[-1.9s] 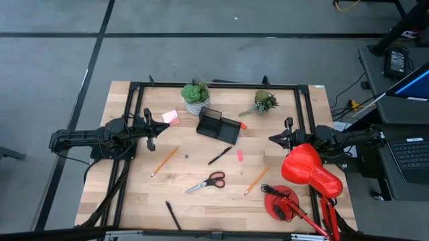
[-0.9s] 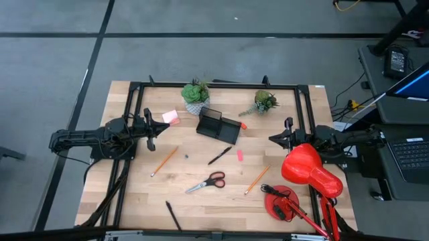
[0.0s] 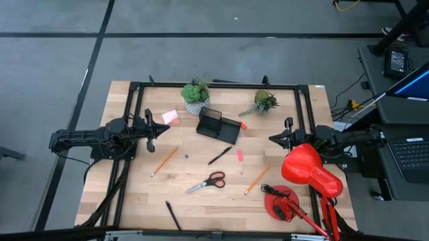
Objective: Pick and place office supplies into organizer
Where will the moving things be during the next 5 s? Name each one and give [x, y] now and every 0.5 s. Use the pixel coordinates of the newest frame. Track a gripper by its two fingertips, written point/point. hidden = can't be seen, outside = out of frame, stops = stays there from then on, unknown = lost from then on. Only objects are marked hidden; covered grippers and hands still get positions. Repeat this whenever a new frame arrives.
robot's left gripper: [170, 127]/[170, 127] [171, 131]/[171, 131] [172, 127]/[172, 127] [180, 125]/[180, 125] [183, 128]/[183, 128] stops
robot's right gripper: [269, 139]/[269, 138] [269, 139]/[269, 138] [269, 133]/[269, 133] [264, 128]/[264, 128] [261, 127]/[261, 127] [260, 129]/[260, 127] [261, 133]/[262, 128] [268, 133]/[269, 127] [272, 136]/[274, 131] [271, 137]/[275, 134] [274, 138]/[281, 137]

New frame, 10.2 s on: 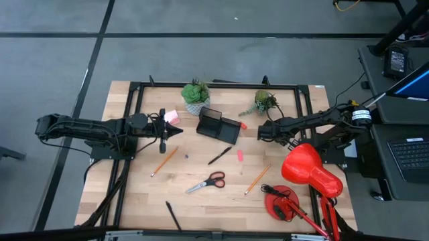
small metal clip: [291, 147] [293, 146] [294, 144] [287, 140] [269, 135] [251, 129] [234, 132] hidden hidden hidden hidden
robot's right gripper: [277, 137]/[280, 139] [277, 137]/[280, 139] [276, 138]/[279, 139] [275, 137]/[278, 138] [272, 136]/[275, 137] [256, 127]/[259, 126] [232, 133]/[234, 131] [219, 144]/[221, 142] [207, 136]/[208, 134] [205, 132]/[207, 130] [208, 131]/[209, 128]

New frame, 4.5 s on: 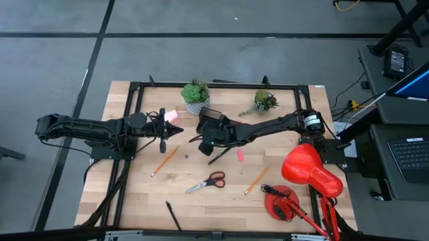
robot's right gripper: [205, 132]/[207, 130] [208, 131]/[209, 128] [209, 130]/[211, 128] [209, 130]/[211, 128] [209, 129]/[211, 126] [207, 128]/[211, 125] [202, 130]/[203, 130] [211, 130]/[211, 130] [215, 134]/[215, 134] [221, 142]/[221, 142] [233, 138]/[233, 138]

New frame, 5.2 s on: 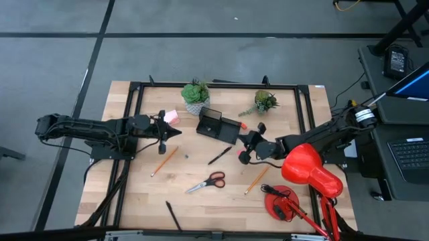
red eraser: [243, 125] [243, 125] [243, 125] [243, 125] [243, 125] [243, 125] [243, 125] hidden hidden [249, 128] [251, 129]
robot's right gripper: [237, 136]/[237, 136] [243, 132]/[245, 130] [245, 132]/[250, 125] [246, 130]/[251, 122] [244, 131]/[249, 124] [241, 130]/[245, 123] [243, 129]/[246, 124] [245, 129]/[247, 126] [245, 130]/[247, 127] [252, 132]/[254, 129] [252, 134]/[254, 131]

